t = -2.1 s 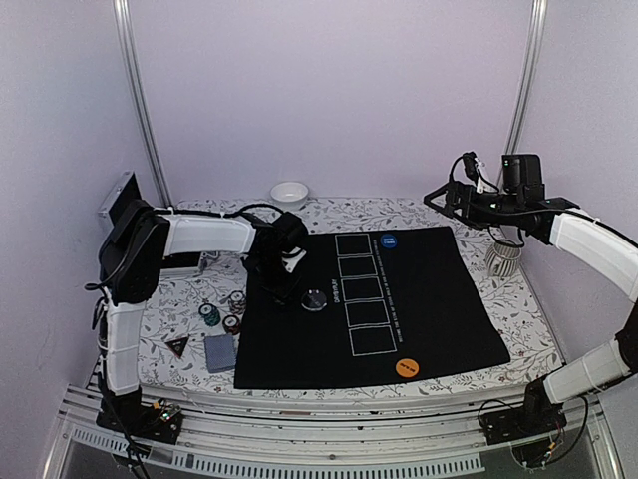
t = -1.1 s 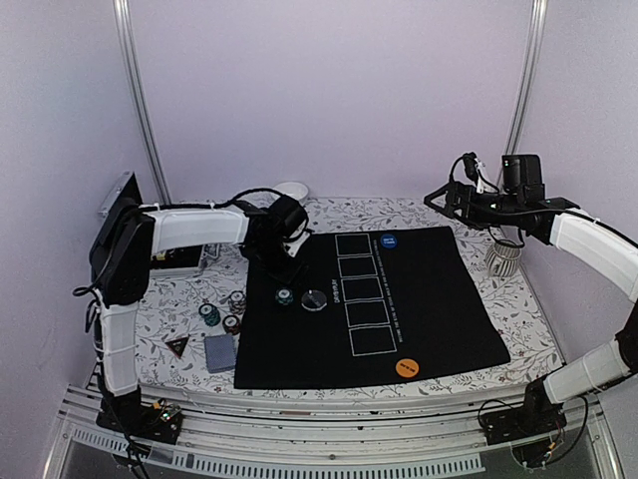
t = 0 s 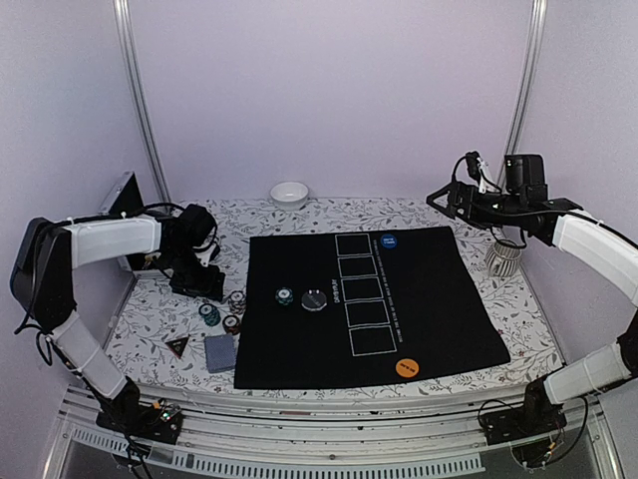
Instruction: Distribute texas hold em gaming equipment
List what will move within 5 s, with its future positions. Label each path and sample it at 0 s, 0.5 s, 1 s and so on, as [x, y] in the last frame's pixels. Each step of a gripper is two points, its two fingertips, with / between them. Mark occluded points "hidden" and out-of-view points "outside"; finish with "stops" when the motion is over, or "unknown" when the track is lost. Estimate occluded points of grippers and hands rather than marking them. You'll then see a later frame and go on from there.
left gripper: [193, 296]/[219, 299] [196, 307]/[220, 310] [199, 310]/[217, 312] [200, 301]/[216, 303] [218, 273]/[233, 267] [260, 288]/[273, 279] [299, 302]/[310, 289] [297, 300]/[308, 287] [295, 298]/[306, 285] [294, 296]/[305, 283] [293, 297]/[302, 281]
right gripper: [427, 202]/[428, 198] [426, 202]/[427, 198] [426, 203]/[427, 199] [426, 202]/[427, 198] [419, 208]/[420, 203] [370, 248]/[369, 239] [323, 286]/[321, 272] [307, 290]/[304, 279] [302, 290]/[299, 280] stops

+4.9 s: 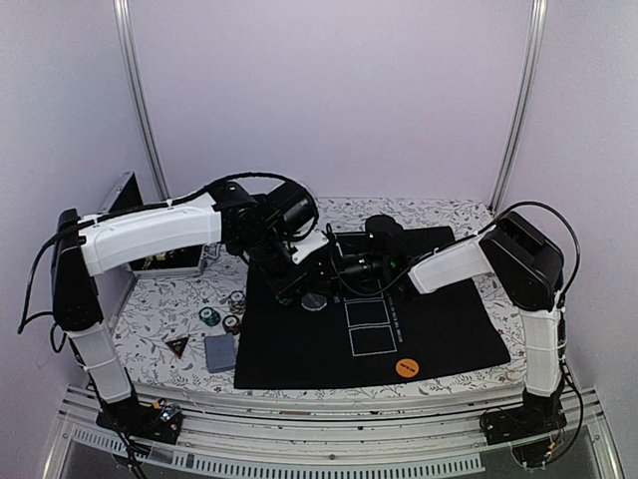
green poker chip stack: hidden [305, 265] [307, 265] [308, 264] [308, 265] [308, 268] [307, 267] [308, 266] [313, 263] [343, 249] [384, 246]
left gripper: [293, 296]/[305, 282] [292, 305]/[280, 268] [308, 291]/[284, 256] [320, 278]/[296, 249] [321, 277]/[299, 247] [323, 279]/[303, 246] [323, 278]/[303, 245] [323, 278]/[304, 245] [323, 279]/[304, 245] [321, 283]/[301, 243] [313, 281]/[293, 238]
right gripper: [298, 290]/[295, 280] [305, 275]/[302, 264] [309, 269]/[306, 258] [310, 268]/[307, 257] [311, 268]/[307, 257] [314, 265]/[304, 253] [311, 268]/[305, 258] [310, 268]/[306, 259] [316, 265]/[312, 256] [347, 252]/[343, 243] [387, 249]/[384, 240]

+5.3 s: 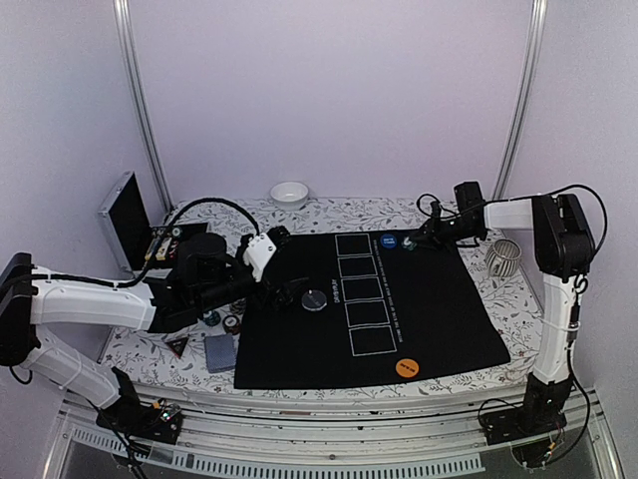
green poker chip stack: [410, 243] [409, 256] [402, 242] [403, 246] [406, 248] stops
right gripper: [413, 246]/[410, 238] [412, 258]/[408, 250] [406, 245]/[402, 237] [407, 248]/[403, 240] [410, 250]/[406, 242] [411, 250]/[407, 242] [416, 250]/[411, 242] [417, 228]/[407, 224] [411, 235]/[396, 233] [409, 245]/[392, 242] [411, 246]/[394, 243]

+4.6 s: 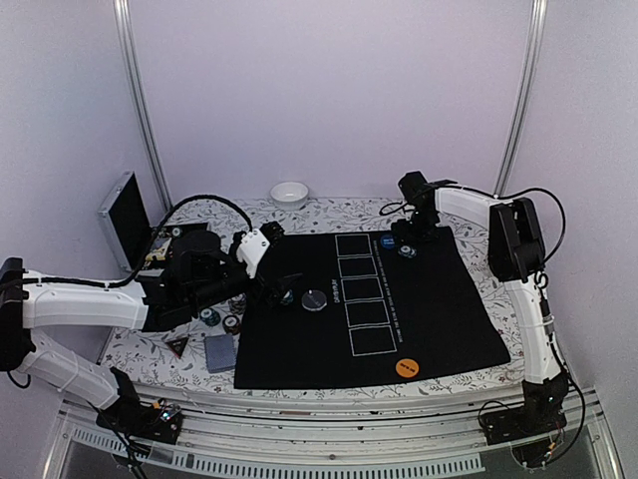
left gripper: [302, 275]/[282, 231] [302, 275]/[282, 231] [301, 274]/[281, 229] [300, 272]/[280, 229] [300, 272]/[280, 229] [299, 272]/[279, 229] [299, 271]/[279, 229] [297, 265]/[277, 220] [267, 252]/[255, 207] [204, 291]/[207, 259] [195, 307]/[215, 298]
right gripper: [410, 245]/[394, 242] [411, 247]/[394, 244] [414, 249]/[397, 247] [415, 249]/[398, 247] [415, 250]/[399, 247] [415, 255]/[405, 247] [414, 255]/[404, 248] [414, 254]/[402, 249] [420, 240]/[407, 236] [429, 231]/[417, 223] [430, 241]/[418, 234]

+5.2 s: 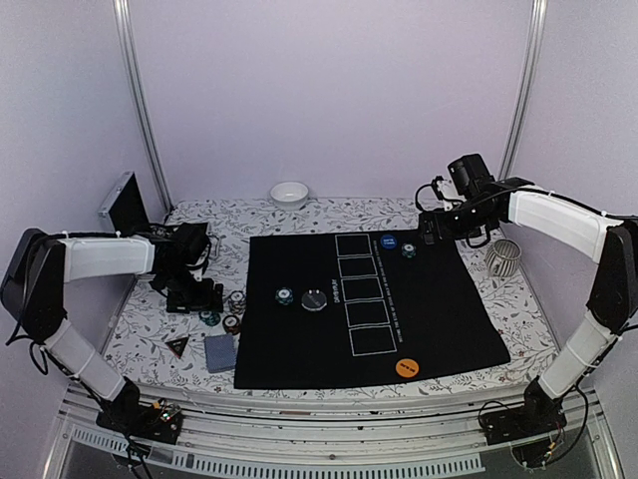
green poker chip stack: [210, 317] [210, 317] [210, 317] [210, 317] [209, 307] [207, 297] [206, 290] hidden hidden hidden hidden
left gripper: [192, 310]/[219, 310] [196, 320]/[222, 321] [200, 320]/[220, 320] [201, 318]/[219, 319] [201, 309]/[218, 309] [200, 299]/[217, 298] [235, 302]/[252, 297] [322, 338]/[339, 327] [363, 375]/[375, 364] stops
right gripper: [430, 243]/[419, 237] [430, 243]/[419, 237] [430, 243]/[419, 237] [430, 243]/[419, 237] [431, 242]/[419, 234] [432, 240]/[420, 232] [435, 236]/[422, 228] [440, 232]/[427, 225] [443, 236]/[429, 228] [443, 242]/[431, 233] [443, 242]/[431, 233]

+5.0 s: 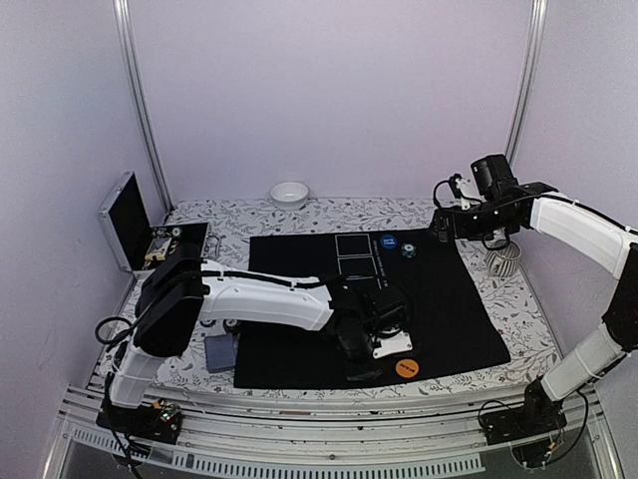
black and white poker chip stack: hidden hidden hidden [237, 299] [237, 299] [237, 299] [237, 299] [237, 299] [254, 288] [276, 275] hidden
left gripper: [365, 379]/[375, 364] [366, 381]/[375, 361] [375, 359]/[384, 340] [301, 247]/[316, 225] [232, 276]/[246, 255] [232, 293]/[251, 278] [231, 299]/[250, 289] [231, 302]/[247, 295] [249, 292]/[263, 284] [271, 280]/[283, 270] [289, 322]/[302, 311]
right gripper: [443, 242]/[431, 233] [442, 242]/[430, 233] [442, 240]/[429, 231] [453, 225]/[440, 214] stops

